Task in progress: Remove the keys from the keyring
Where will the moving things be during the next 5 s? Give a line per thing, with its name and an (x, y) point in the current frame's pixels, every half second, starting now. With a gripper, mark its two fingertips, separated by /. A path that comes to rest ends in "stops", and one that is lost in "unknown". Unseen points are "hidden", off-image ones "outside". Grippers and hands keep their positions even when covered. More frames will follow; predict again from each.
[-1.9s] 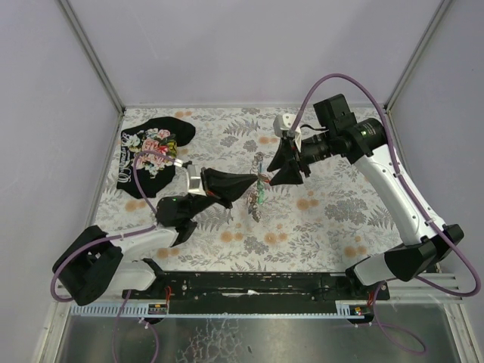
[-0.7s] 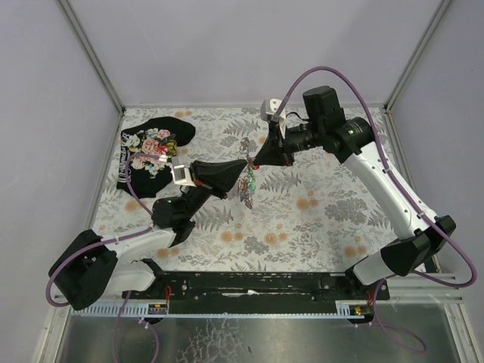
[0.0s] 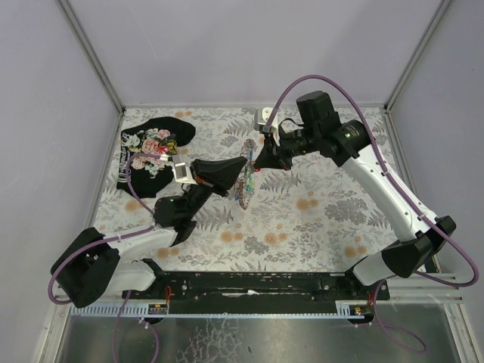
large keyring with colored tags and keys: (245, 175) (247, 176) (249, 180) (250, 182) (249, 186) (254, 191) (267, 195) (280, 199) (280, 200) (278, 200) (277, 203)
robot's left gripper: (245, 156)/(245, 157) (246, 157)/(246, 158) (249, 162)/(250, 162) (250, 163)/(250, 164) (250, 163)/(250, 163) (251, 164)/(251, 165) (242, 173)/(245, 181) (253, 185)/(257, 197) (274, 186)/(275, 192) (276, 185)/(277, 190) (278, 186)/(278, 188)
robot's right gripper: (254, 165)/(254, 165) (256, 174)/(256, 168) (256, 168)/(256, 160) (254, 172)/(253, 165) (252, 172)/(252, 169) (253, 172)/(253, 172) (271, 176)/(271, 176) (285, 186)/(285, 186) stops

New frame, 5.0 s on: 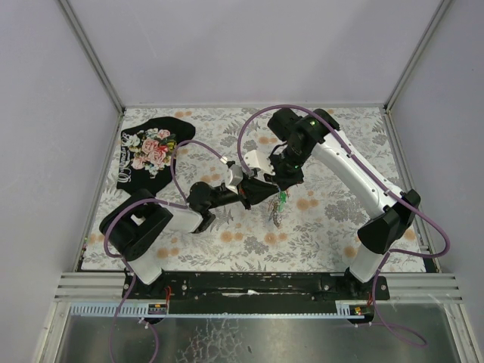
large keyring with colored tags and keys: (277, 203) (275, 199) (273, 195) (270, 192) (266, 189) (264, 185) (261, 183) (262, 185) (262, 185) (273, 188) (292, 194)
robot's left gripper: (278, 186)/(278, 188) (277, 188)/(277, 188) (274, 185)/(274, 185) (270, 182)/(271, 182) (266, 176)/(266, 176) (263, 172)/(264, 172) (262, 168)/(262, 169) (262, 169)/(262, 169) (262, 168)/(262, 169) (250, 167)/(254, 177) (251, 186)/(256, 200)
robot's right gripper: (282, 189)/(282, 189) (281, 191)/(280, 189) (286, 185)/(285, 176) (277, 187)/(276, 179) (272, 179)/(271, 172) (271, 177)/(270, 172) (272, 176)/(271, 174) (268, 175)/(267, 169) (265, 174)/(265, 174) (277, 174)/(277, 174) (294, 181)/(294, 181)

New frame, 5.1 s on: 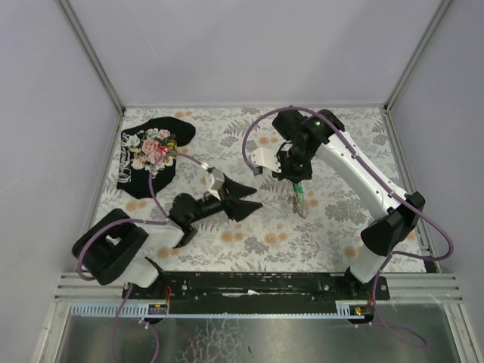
large keyring with colored tags and keys: (297, 195) (292, 197) (287, 199) (281, 200) (283, 198) (282, 198) (277, 191) (273, 184) (272, 185) stops
robot's left gripper: (258, 190)/(262, 202) (278, 181)/(281, 189) (282, 183)/(284, 189) (285, 184)/(286, 187) (286, 186)/(286, 186) (283, 185)/(283, 185) (277, 176)/(277, 176) (273, 171)/(273, 171) stops
robot's right gripper: (295, 181)/(295, 181) (293, 184)/(293, 184) (290, 185)/(290, 185) (289, 185)/(289, 185) (290, 186)/(290, 186) (290, 183)/(289, 175) (284, 183)/(282, 173) (277, 175)/(276, 167) (279, 180)/(278, 173) (275, 177)/(274, 171) (274, 177)/(274, 175)

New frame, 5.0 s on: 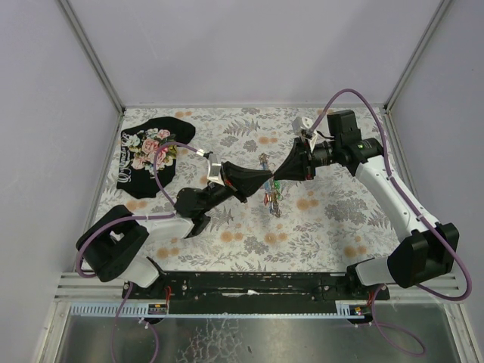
large keyring with colored tags and keys: (271, 188) (274, 186) (281, 191) (281, 197) (280, 199) (278, 200) (279, 200) (278, 201) (275, 196) (271, 190) (266, 183)
robot's left gripper: (271, 171)/(271, 171) (267, 169)/(268, 172) (261, 174)/(264, 187) (275, 181)/(278, 191) (279, 183)/(280, 189) (280, 186)/(281, 189) (283, 186)/(283, 188) (283, 186)/(283, 187) (272, 178)/(272, 179) (267, 169)/(267, 169) (265, 165)/(265, 166)
robot's right gripper: (274, 177)/(274, 175) (278, 174)/(278, 174) (287, 179)/(287, 179) (286, 186)/(286, 186) (285, 187)/(285, 187) (284, 187)/(284, 187) (284, 188)/(284, 188) (284, 189)/(284, 188) (284, 181)/(282, 168) (276, 175)/(273, 162) (274, 170)/(272, 162)

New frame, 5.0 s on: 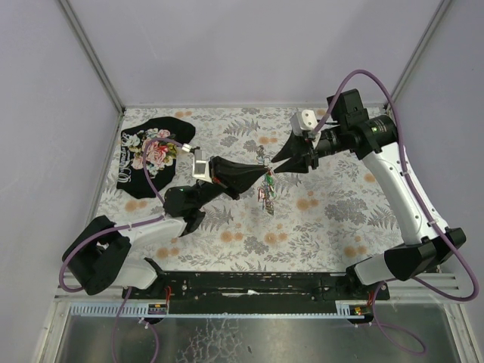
large keyring with colored tags and keys: (266, 183) (266, 182) (261, 181) (259, 181) (262, 183) (264, 183) (265, 183) (278, 186) (290, 195) (288, 197) (287, 199)
robot's left gripper: (265, 165)/(265, 166) (265, 164)/(265, 164) (264, 160)/(264, 160) (263, 159)/(263, 159) (263, 161)/(264, 161) (264, 162)/(264, 162) (263, 160)/(264, 164) (258, 168)/(261, 179) (279, 187)/(282, 198) (283, 184)/(286, 191) (286, 182)/(289, 188)
robot's right gripper: (274, 171)/(271, 162) (270, 169)/(270, 167) (271, 168)/(271, 168) (270, 177)/(268, 168) (269, 171)/(267, 163) (266, 170)/(265, 167) (267, 169)/(267, 169) (283, 175)/(283, 175) (295, 182)/(295, 182) stops

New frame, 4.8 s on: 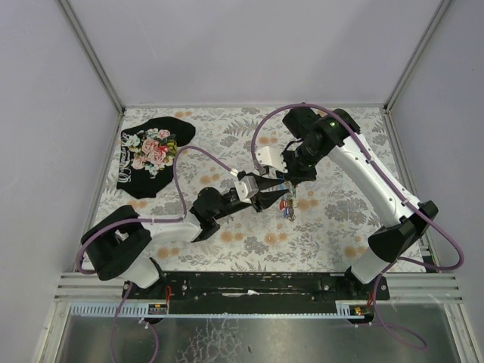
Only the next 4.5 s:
large keyring with colored tags and keys: (287, 198) (285, 200) (281, 200) (275, 194) (269, 188) (262, 182) stops
robot's left gripper: (285, 181)/(288, 188) (287, 182)/(290, 188) (289, 183)/(291, 186) (288, 183)/(288, 184) (274, 176)/(274, 176) (261, 164)/(261, 164) stops
robot's right gripper: (294, 183)/(294, 183) (293, 184)/(293, 184) (292, 185)/(292, 185) (292, 186)/(292, 186) (291, 181)/(289, 168) (275, 169)/(273, 155) (272, 167)/(269, 159) (270, 166)/(268, 159) (268, 167)/(266, 161) (268, 165)/(268, 165)

